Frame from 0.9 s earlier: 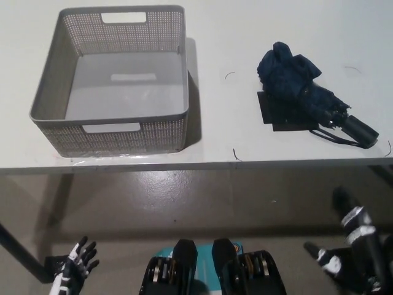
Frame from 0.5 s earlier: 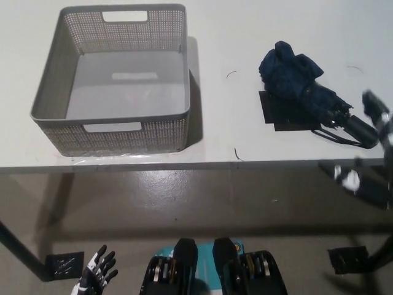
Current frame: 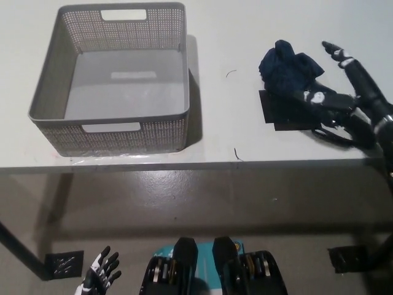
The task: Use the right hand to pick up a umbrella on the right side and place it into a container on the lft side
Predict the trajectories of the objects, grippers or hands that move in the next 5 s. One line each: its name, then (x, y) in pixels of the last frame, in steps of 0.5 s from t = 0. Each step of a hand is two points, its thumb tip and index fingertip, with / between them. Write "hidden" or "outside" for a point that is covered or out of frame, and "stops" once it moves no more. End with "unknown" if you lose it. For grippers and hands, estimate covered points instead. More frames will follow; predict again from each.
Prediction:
navy folded umbrella: (311, 95) (316, 92) (315, 91) (317, 92) (319, 83) (217, 6) (135, 12) (94, 46) (109, 94) (112, 94) (112, 94)
left robot hand: (109, 248)/(117, 253) (115, 249)/(123, 256) (117, 252)/(126, 259) (116, 251)/(124, 258) (114, 253)/(122, 259) (114, 253)/(122, 259) (115, 258)/(122, 264) (118, 259)/(125, 266) (122, 258)/(129, 266) stops
right robot hand: (294, 94)/(323, 43) (312, 108)/(333, 61) (317, 115)/(333, 81) (319, 115)/(338, 90) (314, 107)/(338, 85) (215, 20)/(238, 1) (137, 30)/(157, 4) (94, 57)/(111, 23) (104, 82)/(124, 41) (124, 48)/(157, 10) (201, 103)/(230, 56)

